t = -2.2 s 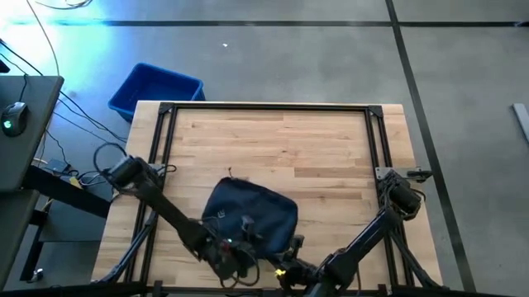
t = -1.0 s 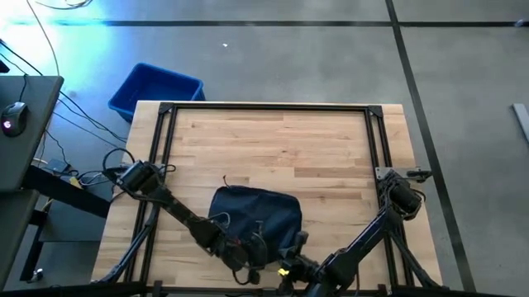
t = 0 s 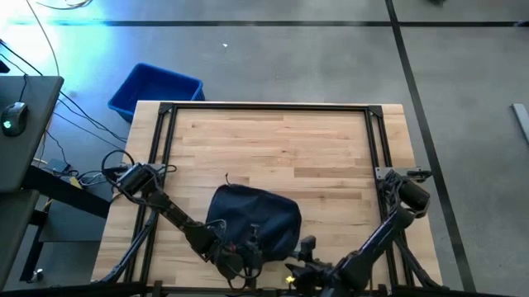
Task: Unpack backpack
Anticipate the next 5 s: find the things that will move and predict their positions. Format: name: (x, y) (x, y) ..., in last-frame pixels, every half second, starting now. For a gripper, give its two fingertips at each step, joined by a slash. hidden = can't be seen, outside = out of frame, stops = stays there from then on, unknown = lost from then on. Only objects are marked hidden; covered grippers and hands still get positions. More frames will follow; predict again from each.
dark blue backpack: (253, 223) (252, 222) (255, 219) (268, 212) (275, 207) (275, 207) (276, 207) (274, 209) (268, 215) (261, 221) (258, 219)
robot's left gripper: (278, 257)/(278, 257) (276, 260)/(276, 260) (261, 256)/(261, 256) (229, 230)/(229, 230) (221, 227)/(222, 228) (244, 224)/(249, 235) (241, 219)/(241, 220) (214, 194)/(214, 194) (208, 198)/(211, 202) (212, 199)/(217, 206) (217, 202)/(222, 210)
robot's right gripper: (286, 263)/(286, 253) (275, 261)/(274, 248) (286, 249)/(286, 249) (303, 239)/(303, 239) (293, 246)/(293, 246) (292, 246)/(292, 246) (292, 247)/(292, 247) (291, 247)/(291, 247) (266, 264)/(266, 262) (266, 268)/(261, 256) (269, 256)/(264, 246)

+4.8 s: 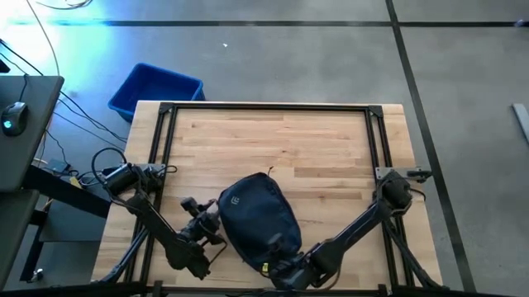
dark blue backpack: (260, 222) (256, 214) (255, 214) (256, 200) (254, 165) (258, 171) (261, 177) (266, 190) (268, 195) (267, 194) (266, 190)
blue first aid kit: hidden hidden hidden (246, 196) (250, 169) (253, 172) (255, 175) (259, 190) (260, 196) (259, 195) (257, 192)
black smartphone: hidden hidden hidden (261, 212) (252, 197) (258, 200) (264, 203) (270, 212) (272, 215) (272, 214) (272, 208)
clear zip bag: hidden hidden hidden (259, 216) (255, 192) (259, 194) (263, 197) (269, 207) (271, 211) (271, 210) (270, 203)
robot's left gripper: (215, 201)/(220, 208) (217, 203)/(221, 210) (205, 200)/(209, 206) (212, 206)/(216, 213) (220, 201)/(224, 208) (215, 192)/(221, 199) (206, 198)/(212, 203) (226, 203)/(229, 207) (222, 171)/(223, 173) (219, 162)/(219, 162) (243, 175)/(243, 175)
robot's right gripper: (274, 267)/(267, 254) (266, 250)/(264, 247) (256, 222)/(256, 222) (229, 131)/(229, 131) (245, 96)/(246, 93) (259, 135)/(258, 123) (264, 210)/(261, 204) (288, 233)/(286, 230) (278, 241)/(275, 237) (273, 226)/(267, 216) (267, 208)/(261, 199)

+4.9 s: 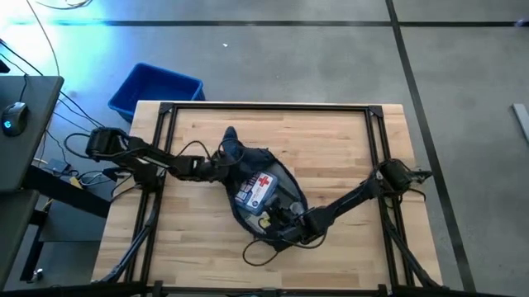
blue first aid kit: (256, 191) (260, 194) (261, 195) (270, 201) (309, 152) (313, 129) (310, 129) stops
black smartphone: (271, 208) (275, 207) (271, 210) (269, 217) (269, 217) (269, 217) (269, 217) (269, 215) (271, 208) (271, 205) (275, 189)
robot's left gripper: (242, 173)/(242, 173) (248, 182)/(248, 182) (234, 174)/(234, 174) (217, 170)/(217, 170) (228, 168)/(228, 168) (238, 180)/(238, 180) (235, 183)/(235, 183) (260, 235)/(260, 235) (261, 229)/(261, 229) (261, 225)/(261, 225) (249, 215)/(249, 215)
robot's right gripper: (269, 210)/(263, 201) (259, 205)/(254, 196) (261, 208)/(258, 203) (273, 216)/(272, 210) (315, 151)/(318, 145) (305, 135)/(311, 123) (299, 158)/(305, 139) (289, 210)/(289, 193) (285, 212)/(288, 199) (283, 214)/(284, 205) (285, 200)/(285, 200)

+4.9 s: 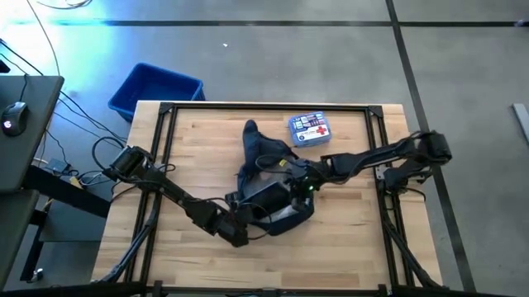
dark blue backpack: (272, 182) (263, 185) (253, 187) stops
blue first aid kit: (309, 130) (309, 130) (313, 130) (329, 133) (337, 135) stops
black smartphone: (269, 200) (300, 144) (312, 123) (315, 118) (320, 119) (310, 126) (290, 130) (292, 133) (286, 141) stops
clear zip bag: (273, 196) (262, 196) (253, 198) stops
robot's left gripper: (251, 217)/(251, 217) (242, 214)/(242, 214) (210, 202)/(210, 202) (212, 202)/(212, 202) (212, 202)/(212, 202) (214, 203)/(214, 203) (214, 203)/(214, 203) (215, 203)/(215, 203) stops
robot's right gripper: (283, 205)/(283, 204) (309, 160)/(309, 159) (321, 129)/(321, 129) (321, 129)/(321, 129) (345, 118)/(345, 118) (315, 140)/(315, 140) (301, 140)/(304, 139) (302, 141)/(305, 139) (305, 137)/(311, 132) (344, 133)/(349, 128) (349, 144)/(351, 143)

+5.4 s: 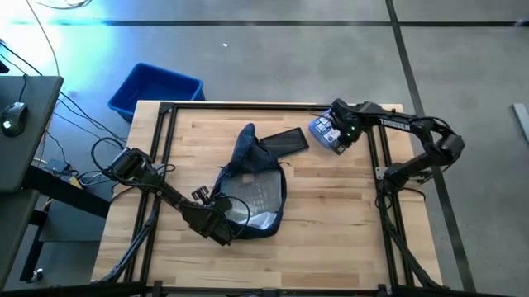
dark blue backpack: (250, 187) (251, 189) (254, 192) (258, 195) (259, 195) (259, 188) (259, 181) (268, 176) (279, 170) (274, 161) (259, 149)
clear zip bag: (250, 200) (253, 201) (256, 204) (259, 206) (260, 203) (259, 194) (259, 185) (276, 188) (299, 193) (311, 197) (316, 199)
robot's left gripper: (218, 205)/(218, 205) (223, 211)/(223, 211) (243, 227)/(243, 227) (243, 221)/(243, 223) (254, 233)/(254, 235) (254, 237)/(254, 239) (257, 233)/(257, 235) (239, 194)/(240, 195) (254, 204)/(255, 205) (293, 219)/(293, 222) (281, 204)/(283, 213)
robot's right gripper: (343, 144)/(344, 142) (319, 163)/(320, 161) (286, 214)/(285, 210) (282, 237)/(276, 228) (269, 219)/(266, 209) (264, 202)/(264, 201) (263, 173)/(263, 173) (288, 168)/(288, 168) (317, 176)/(317, 176) (348, 165)/(348, 165) (343, 171)/(343, 171)

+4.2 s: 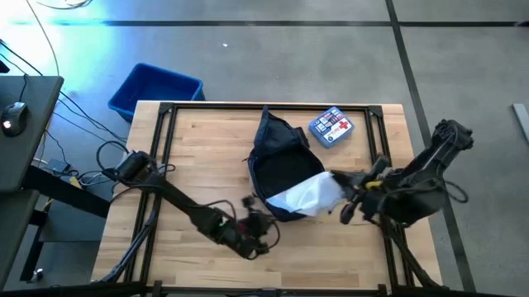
dark blue backpack: (283, 168) (268, 156) (252, 144) (236, 136) (218, 135) (204, 134) stops
clear zip bag: (308, 196) (313, 197) (318, 199) (313, 204) (291, 213) (274, 218) (274, 208) (276, 207) (275, 206) (271, 205) (269, 205)
robot's left gripper: (277, 217)/(277, 218) (294, 212)/(294, 220) (258, 190)/(258, 191) (205, 170)/(206, 171) (199, 178)/(207, 184) (228, 192)/(234, 200) (255, 220)/(258, 230) (277, 227)/(278, 238) (250, 213)/(252, 222) (270, 237)/(270, 247) (275, 239)/(274, 249)
robot's right gripper: (331, 172)/(331, 172) (347, 167)/(347, 167) (340, 176)/(340, 176) (321, 200)/(321, 200) (282, 210)/(282, 210) (267, 238)/(267, 238) (265, 230)/(263, 222) (296, 234)/(294, 221) (295, 244)/(292, 232) (280, 240)/(278, 232) (279, 232)/(278, 231)

